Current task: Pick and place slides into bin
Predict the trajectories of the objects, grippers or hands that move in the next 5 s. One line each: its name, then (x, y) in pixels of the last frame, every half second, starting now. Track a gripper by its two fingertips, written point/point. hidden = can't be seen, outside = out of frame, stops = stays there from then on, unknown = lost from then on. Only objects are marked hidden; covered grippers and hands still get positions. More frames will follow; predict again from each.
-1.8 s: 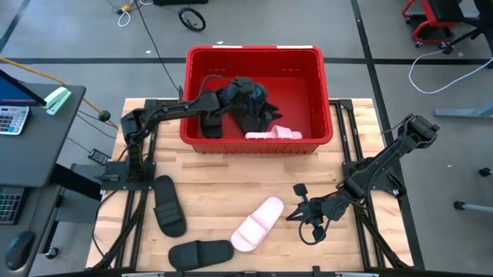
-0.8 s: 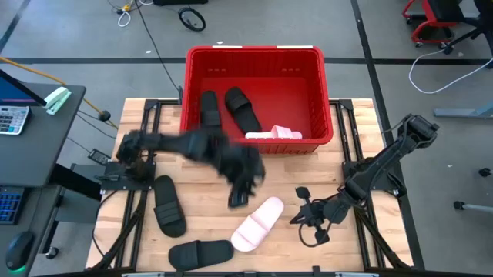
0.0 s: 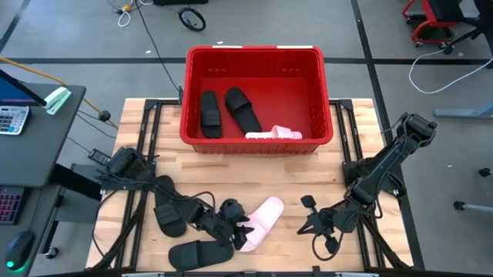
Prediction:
pink slide: (257, 224) (259, 223) (260, 223) (260, 223) (260, 223) (260, 223) (260, 223) (262, 223) (275, 222) (289, 222) (291, 219)
robot's left gripper: (250, 220)/(254, 229) (252, 219)/(256, 228) (266, 209)/(266, 219) (262, 201)/(259, 211) (269, 202)/(266, 211) (275, 203)/(272, 213) (276, 199)/(272, 209) (278, 196)/(273, 206) (277, 193)/(273, 204) (270, 195)/(269, 205) (285, 189)/(283, 203)
robot's right gripper: (298, 234)/(298, 234) (298, 234)/(298, 234) (298, 234)/(298, 234) (295, 231)/(295, 231) (279, 237)/(278, 235) (271, 225)/(271, 217) (267, 231)/(266, 222) (265, 235)/(263, 227) (272, 243)/(271, 242) (300, 237)/(300, 236) (302, 232)/(302, 232)

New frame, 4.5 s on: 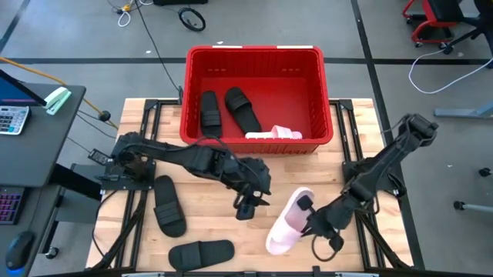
robot's left gripper: (270, 195)/(269, 205) (286, 188)/(284, 201) (292, 184)/(291, 198) (292, 184)/(294, 197) (297, 173)/(299, 183) (296, 178)/(297, 187) (296, 177)/(297, 188) (296, 170)/(298, 181) (296, 182)/(298, 192) (296, 181)/(297, 192) (296, 179)/(297, 185)

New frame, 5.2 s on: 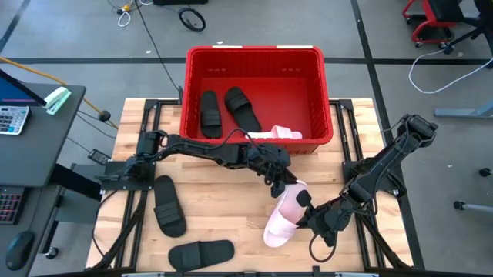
pink slide: (286, 215) (287, 213) (282, 207) (282, 206) (282, 206) (281, 209) (291, 211) (281, 144) (273, 90) (272, 93) (273, 107)
robot's left gripper: (297, 181)/(297, 184) (296, 185)/(296, 185) (292, 190)/(292, 192) (284, 194)/(281, 205) (286, 195)/(284, 205) (281, 212)/(279, 221) (290, 223)/(290, 223) (291, 165)/(291, 165) (280, 85)/(280, 85) (282, 98)/(283, 98) (282, 107)/(282, 107)
robot's right gripper: (296, 227)/(296, 227) (294, 224)/(292, 218) (299, 227)/(296, 220) (302, 230)/(299, 223) (302, 230)/(299, 222) (302, 229)/(299, 222) (303, 231)/(300, 223) (323, 252)/(321, 249) (307, 236)/(306, 233) stops

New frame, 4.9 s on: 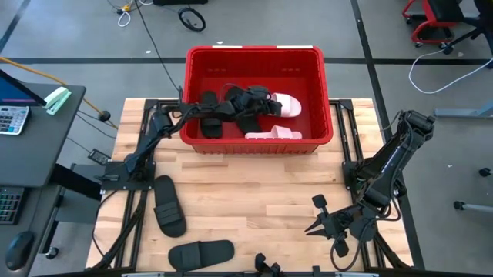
pink slide: (273, 105) (278, 113) (279, 117) stops
robot's left gripper: (281, 106)/(282, 106) (285, 114)/(286, 114) (282, 118)/(287, 117) (271, 112)/(278, 112) (270, 108)/(275, 113) (269, 153)/(270, 159) (255, 161)/(257, 166) (218, 166)/(221, 169) (204, 176)/(206, 178) (210, 185)/(211, 186) (211, 193)/(213, 196)
robot's right gripper: (307, 235)/(305, 232) (307, 236)/(306, 233) (313, 241)/(312, 238) (313, 241)/(311, 238) (309, 235)/(308, 231) (298, 206)/(299, 203) (297, 210)/(297, 208) (305, 222)/(305, 219) (300, 215)/(300, 212) (294, 205)/(294, 202) (294, 205)/(294, 202)

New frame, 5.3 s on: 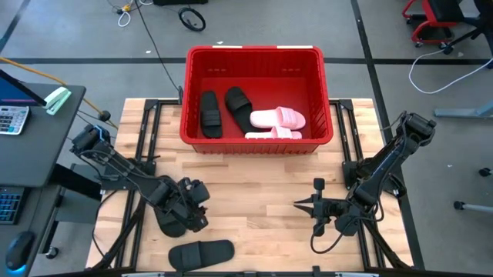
black slide with ribbed strap: (169, 206) (169, 206) (169, 206) (171, 209) (174, 213) (188, 221) (190, 222) stops
black slide with plain strap: (200, 255) (200, 255) (200, 255) (200, 255) (202, 256) (209, 263) stops
robot's left gripper: (204, 202)/(207, 210) (178, 205)/(185, 213) (165, 203)/(173, 210) (162, 199)/(170, 206) (176, 216)/(183, 221) (192, 213)/(197, 218) (190, 220)/(195, 226) (192, 221)/(197, 226) (192, 212)/(196, 218) (194, 219)/(198, 225) (198, 226)/(200, 231)

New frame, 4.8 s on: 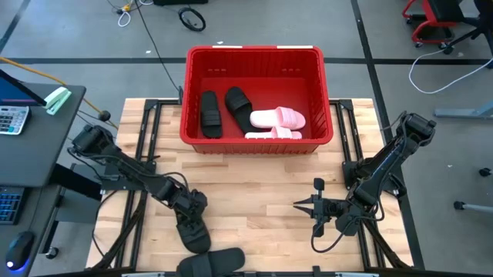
black slide with ribbed strap: (191, 223) (195, 219) (226, 178) (247, 115) (269, 76) (274, 86) (272, 94) (274, 96) (275, 100) stops
robot's left gripper: (195, 224)/(199, 230) (204, 225)/(204, 226) (237, 191)/(237, 192) (253, 95)/(254, 95) (276, 67)/(276, 67) (288, 80)/(288, 80) (282, 93)/(284, 92) (285, 99)/(292, 96) (285, 97)/(291, 93) (270, 107)/(276, 105) (266, 93)/(272, 91)
robot's right gripper: (293, 206)/(294, 203) (293, 206)/(293, 204) (293, 206)/(293, 204) (292, 205)/(293, 202) (288, 196)/(289, 193) (289, 197)/(289, 194) (289, 199)/(289, 197) (290, 204)/(290, 201) (294, 211)/(294, 208) (293, 210)/(294, 207) (292, 207)/(292, 204)

